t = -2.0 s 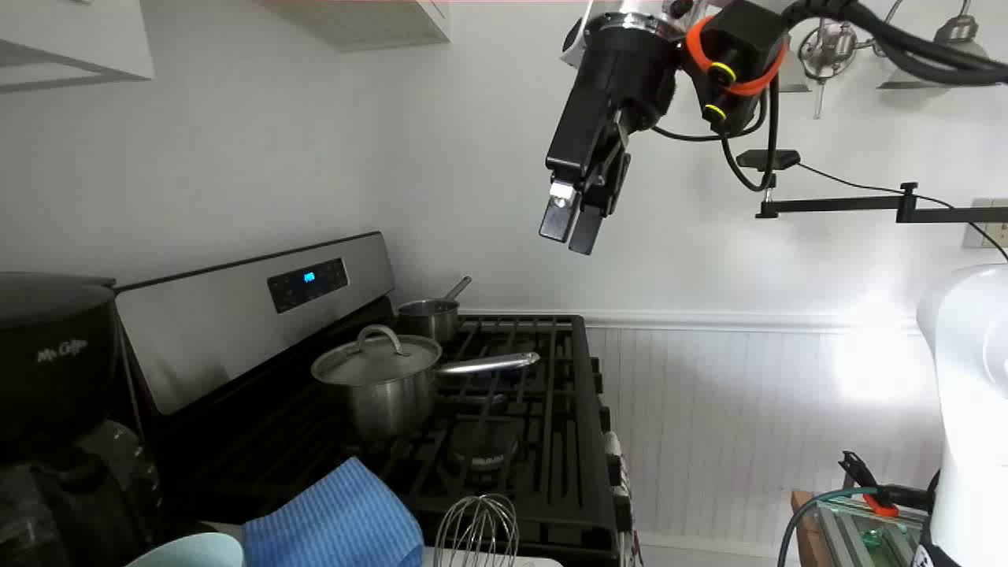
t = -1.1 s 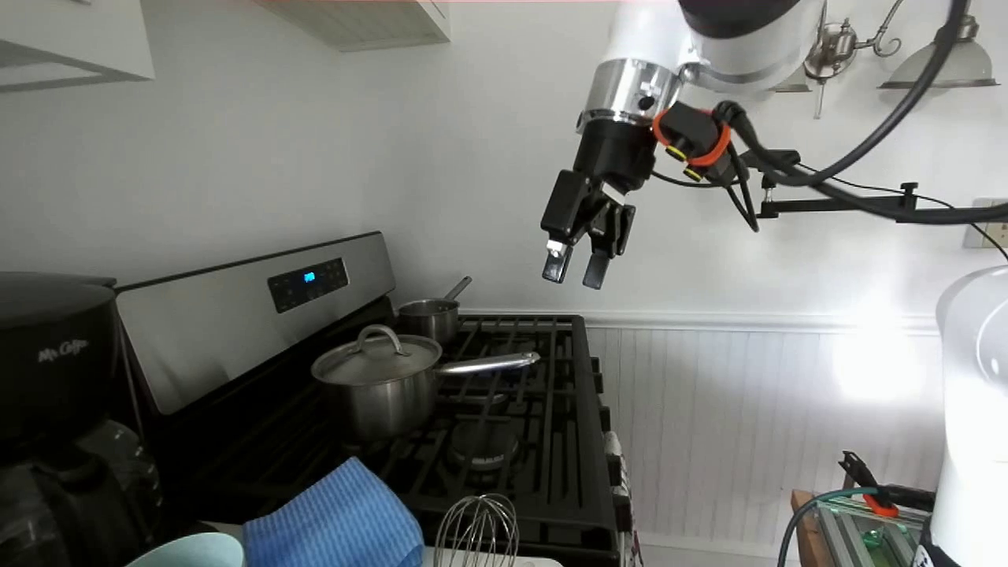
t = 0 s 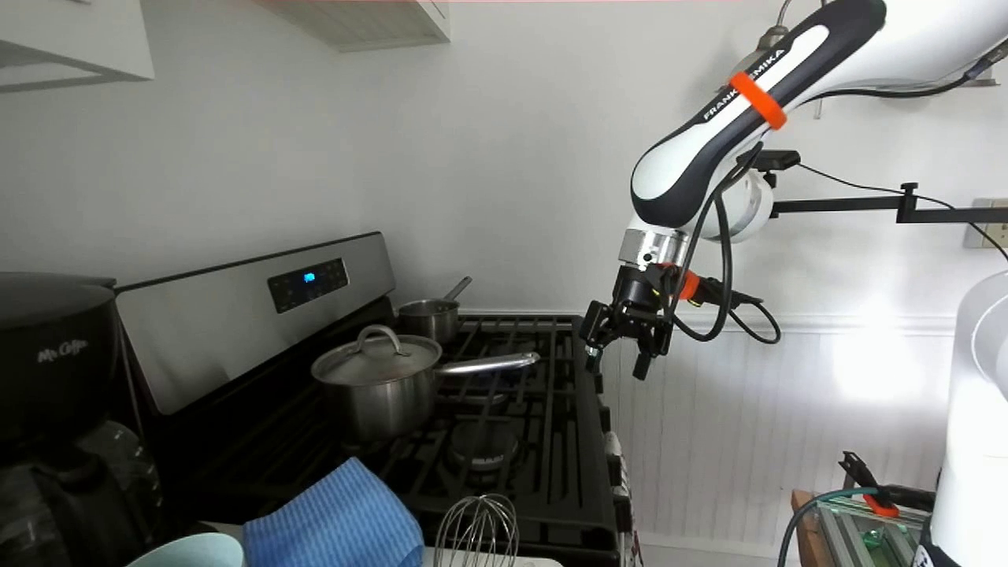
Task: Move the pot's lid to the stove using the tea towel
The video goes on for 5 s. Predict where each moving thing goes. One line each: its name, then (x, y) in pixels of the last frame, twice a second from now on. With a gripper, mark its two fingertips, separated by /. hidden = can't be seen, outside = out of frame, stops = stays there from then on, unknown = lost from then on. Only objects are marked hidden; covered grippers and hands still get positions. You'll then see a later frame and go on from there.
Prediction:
gripper: (637, 378)/(593, 373) (642, 386)/(598, 382) (660, 389)/(619, 387) (690, 411)/(656, 410) (691, 420)/(658, 416) (693, 434)/(659, 432) (689, 450)/(655, 447) (676, 464)/(642, 460) (661, 469)/(628, 463) (645, 468)/(629, 464) (636, 467)/(636, 466)

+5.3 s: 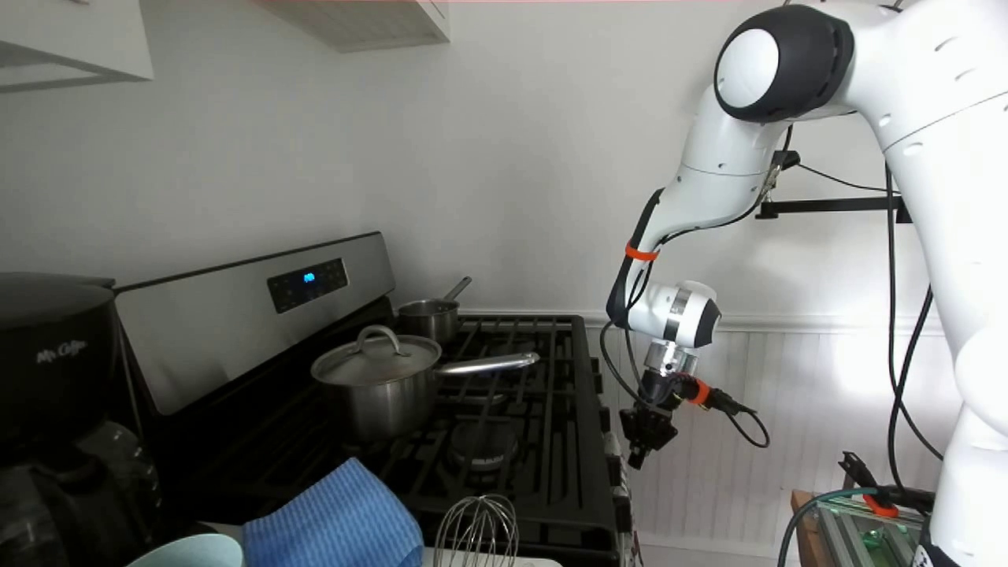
gripper: (637, 467)/(636, 467) (638, 467)/(638, 467) (640, 462)/(639, 462) (642, 458)/(642, 458) (644, 459)/(644, 459) (647, 461)/(632, 458) (645, 463)/(618, 456) (642, 473)/(622, 468) stops

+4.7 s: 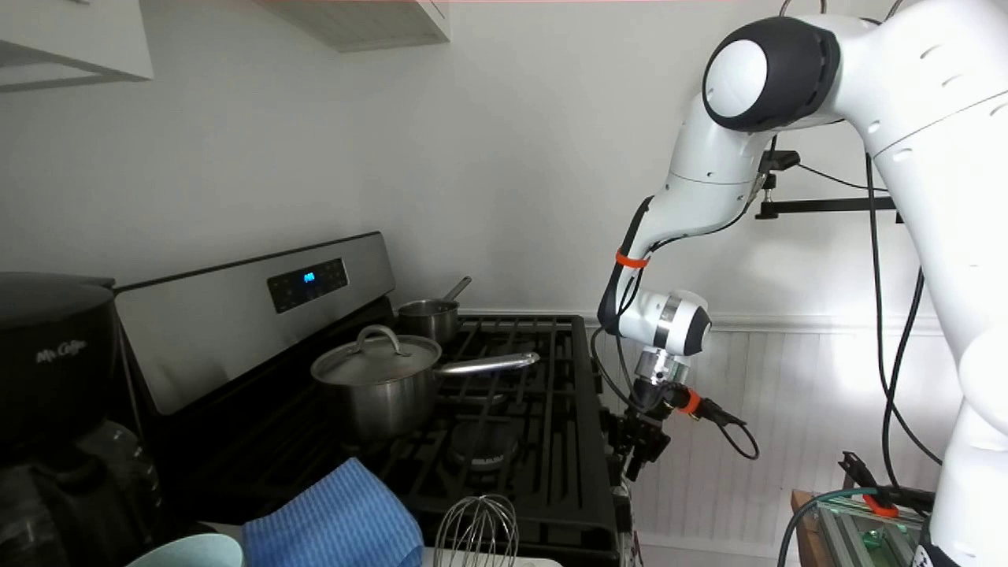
floral tea towel: (625, 507) (627, 510) (628, 509) (633, 497) (639, 476) (642, 441) (645, 413) (630, 392) (568, 335) (517, 312) (479, 310)
gripper: (633, 479)/(618, 475) (627, 473)/(623, 472) (627, 470)/(625, 470) (636, 445)/(634, 445) (645, 405)/(644, 405) (646, 353)/(645, 354) (648, 323)/(647, 324) (625, 293)/(625, 294) (565, 212)/(565, 213) (498, 202)/(498, 203) (487, 204)/(487, 204)

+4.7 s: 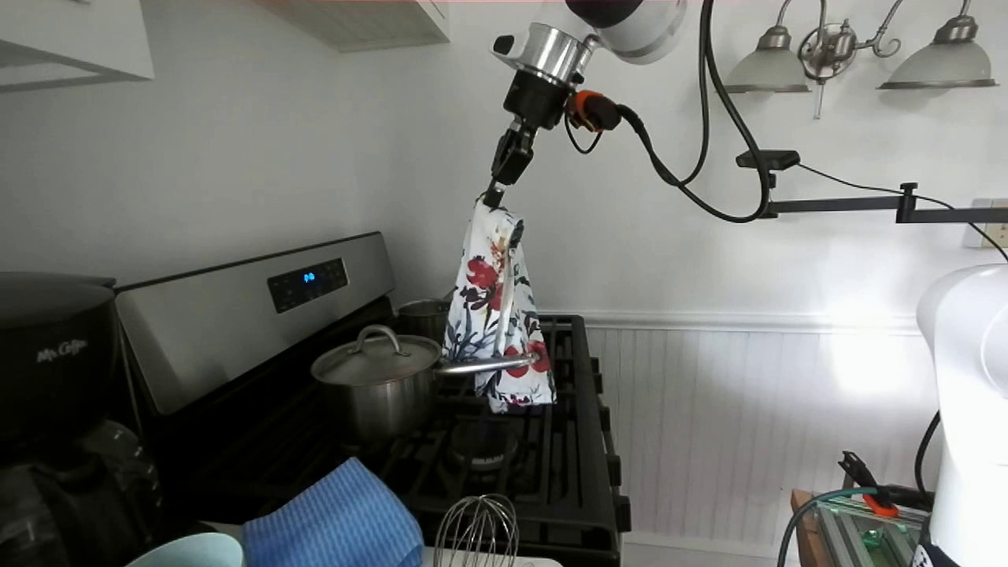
floral tea towel: (496, 312) (463, 309) (431, 307) (412, 316) (402, 333) (393, 349) stops
gripper: (491, 204)/(491, 205) (468, 201)/(469, 202) (407, 217)/(408, 218) (364, 250)/(366, 252) (335, 274)/(336, 275) (330, 285)/(338, 295) (340, 237)/(350, 261) (387, 270)/(398, 291) (395, 294)/(402, 311) (371, 311)/(372, 330) (368, 326)/(368, 342)

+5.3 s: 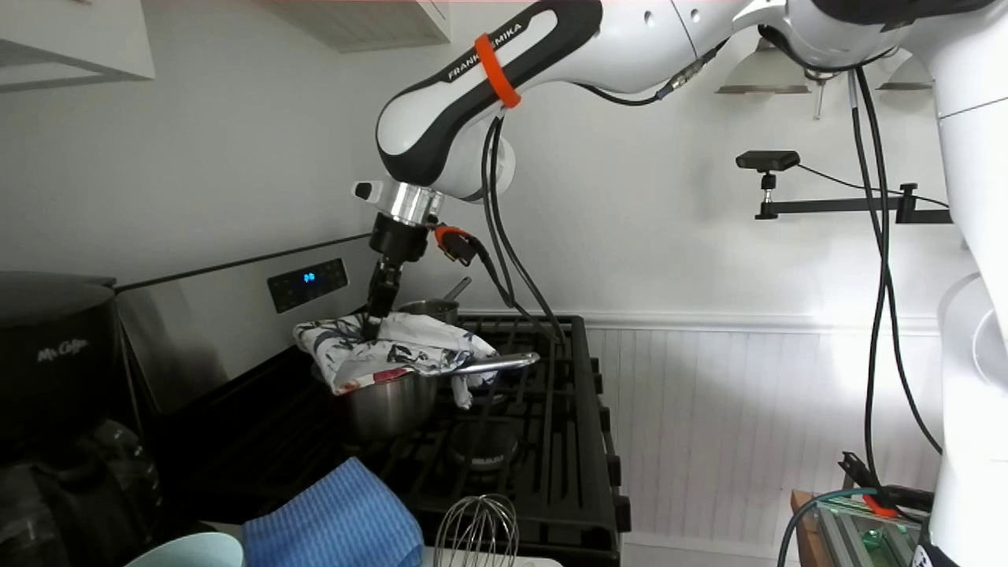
floral tea towel: (392, 351) (394, 353) (396, 350) (390, 345) (389, 334) (403, 305) (434, 287) (492, 283) (514, 299) (526, 320) (537, 339)
steel pot lid: (376, 356) (376, 356) (375, 357) (369, 358) (367, 348) (383, 317) (416, 297) (476, 291) (498, 310) (510, 334) (520, 356)
gripper: (370, 327)/(370, 337) (375, 335)/(376, 353) (378, 342)/(379, 349) (374, 343)/(374, 345) (367, 338)/(367, 341) (370, 304)/(370, 306) (415, 274)/(415, 277) (476, 273)/(476, 275) (503, 298)/(504, 300) (512, 324)/(513, 327) (516, 340)/(516, 343)

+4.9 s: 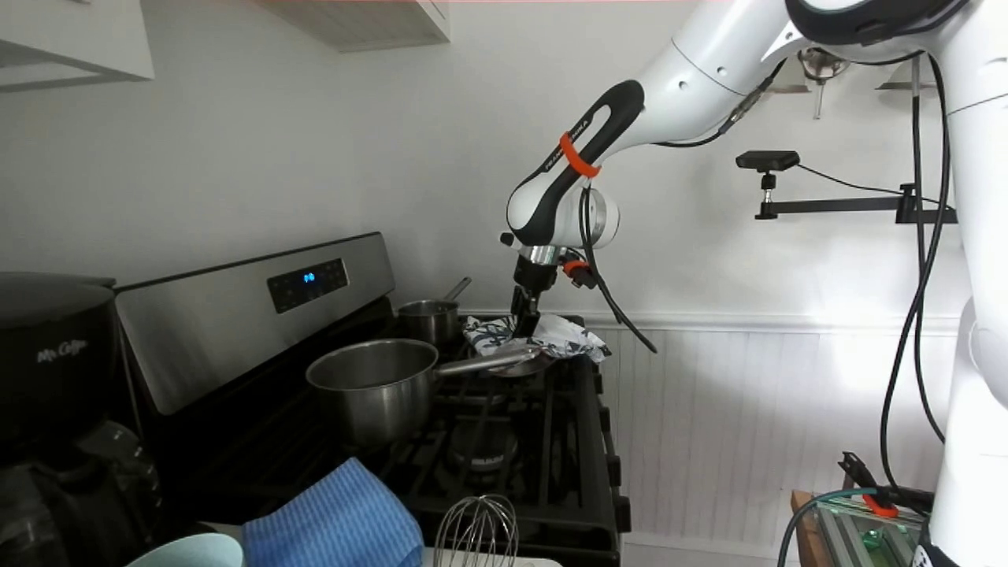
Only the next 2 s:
gripper: (516, 338)/(516, 341) (516, 346)/(517, 349) (517, 342)/(520, 352) (513, 319)/(518, 339) (526, 281)/(536, 294)

